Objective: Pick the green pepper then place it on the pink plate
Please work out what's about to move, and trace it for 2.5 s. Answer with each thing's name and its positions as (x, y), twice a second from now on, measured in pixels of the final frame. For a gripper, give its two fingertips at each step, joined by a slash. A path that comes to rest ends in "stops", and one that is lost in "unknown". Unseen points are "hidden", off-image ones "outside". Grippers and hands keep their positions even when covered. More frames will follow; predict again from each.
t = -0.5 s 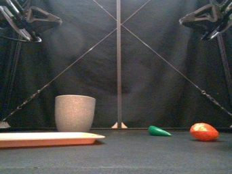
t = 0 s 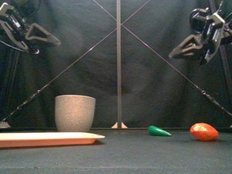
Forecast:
green pepper: (159, 131) (159, 131) (175, 130) (195, 131) stops
left gripper: (60, 43)/(59, 44) (60, 48)/(59, 49) (58, 51)/(58, 52) stops
right gripper: (169, 56)/(170, 57) (161, 108)/(157, 101) (151, 132)/(144, 129) (153, 123)/(146, 119) (177, 112)/(171, 106) (201, 120)/(193, 113)

